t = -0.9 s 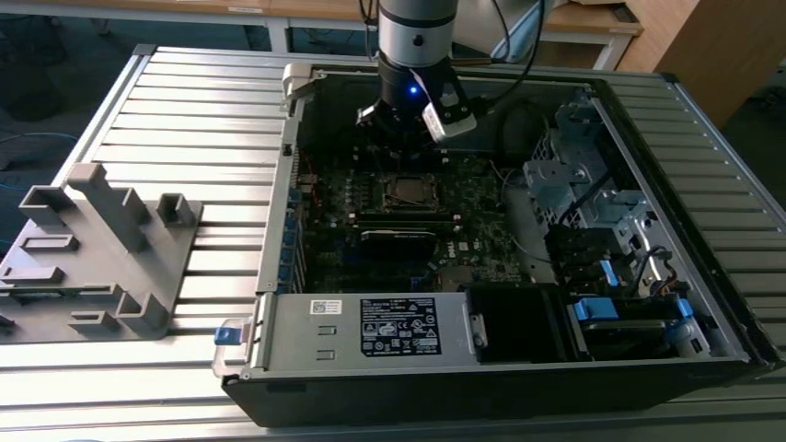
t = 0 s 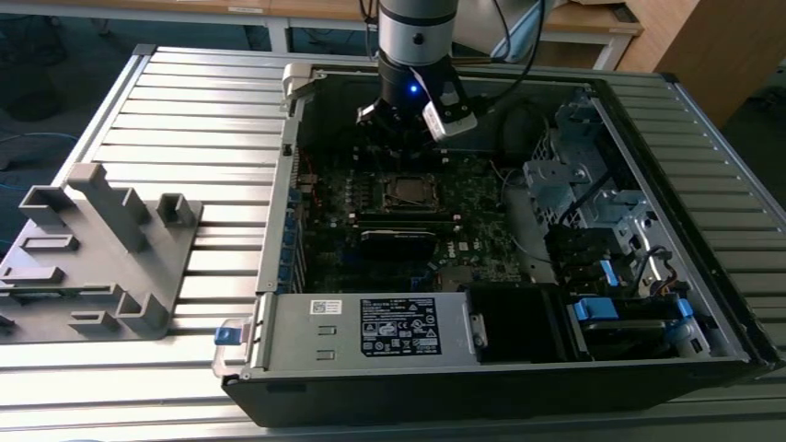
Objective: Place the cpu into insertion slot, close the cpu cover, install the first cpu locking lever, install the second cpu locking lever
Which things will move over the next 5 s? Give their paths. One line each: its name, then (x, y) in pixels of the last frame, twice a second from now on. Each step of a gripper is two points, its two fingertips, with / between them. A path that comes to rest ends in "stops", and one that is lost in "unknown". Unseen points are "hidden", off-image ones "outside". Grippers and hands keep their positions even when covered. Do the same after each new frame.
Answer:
gripper: (407, 171)/(407, 171) (407, 170)/(407, 170) (407, 170)/(407, 170) (408, 169)/(407, 169) (408, 169)/(407, 169) (406, 169)/(406, 169) (402, 169)/(402, 169) (397, 169)/(396, 169) (391, 170)/(391, 170) (386, 170)/(386, 170) (383, 170)/(382, 170)

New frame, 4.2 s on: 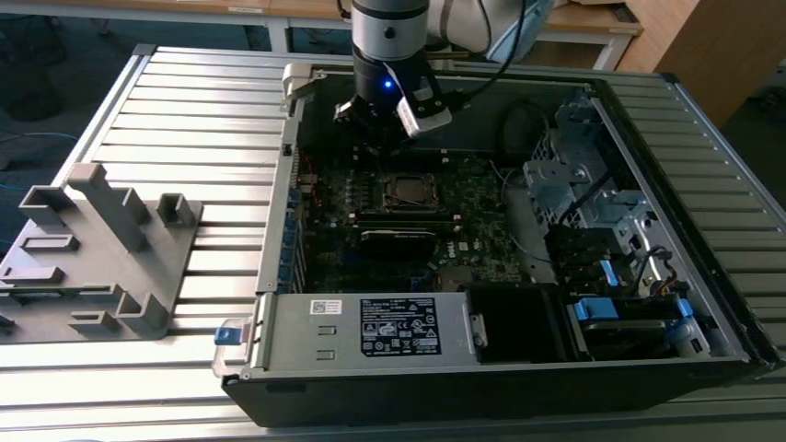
gripper: (389, 170)/(389, 170) (384, 170)/(384, 170) (383, 170)/(382, 170) (383, 170)/(382, 170) (382, 170)/(381, 170) (378, 170)/(378, 170) stops

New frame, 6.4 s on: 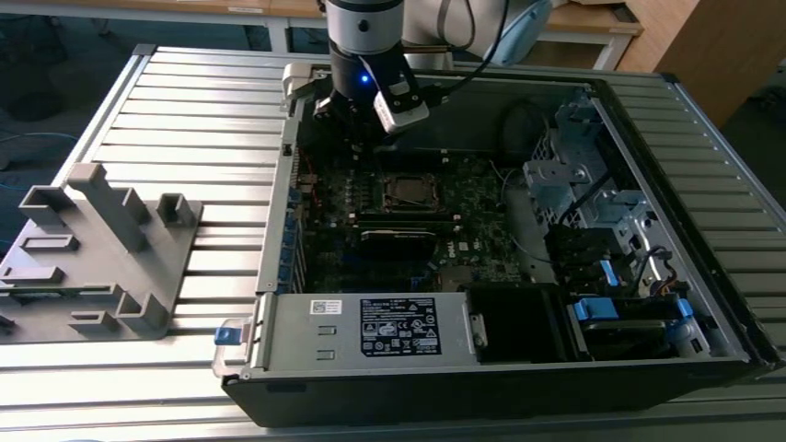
gripper: (373, 167)/(373, 167) (373, 167)/(373, 167) (371, 167)/(371, 167) (371, 167)/(370, 167) (371, 162)/(370, 162) (369, 160)/(369, 160) (367, 155)/(367, 155) stops

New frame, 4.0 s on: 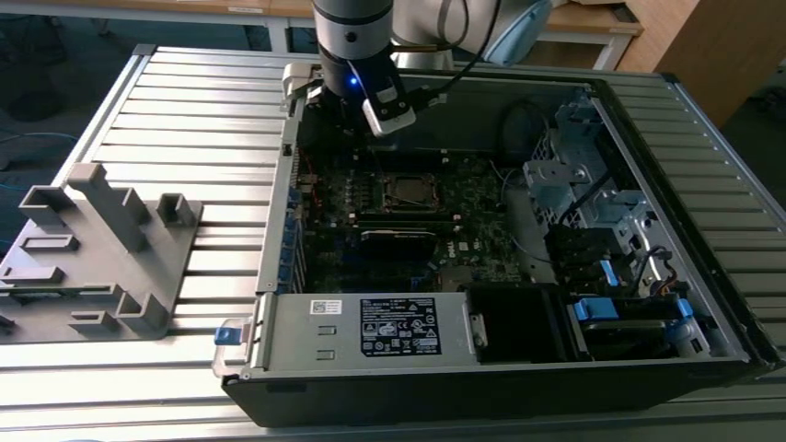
metal CPU locking lever: (376, 162) (376, 162) (376, 162) (377, 161) (383, 161) (390, 162) (396, 163) (403, 163) stops
gripper: (365, 149)/(364, 149) (365, 149)/(364, 149) (365, 149)/(365, 149) (370, 149)/(370, 149) (380, 149)/(379, 149) (390, 149)/(390, 149) (395, 149)/(394, 149) stops

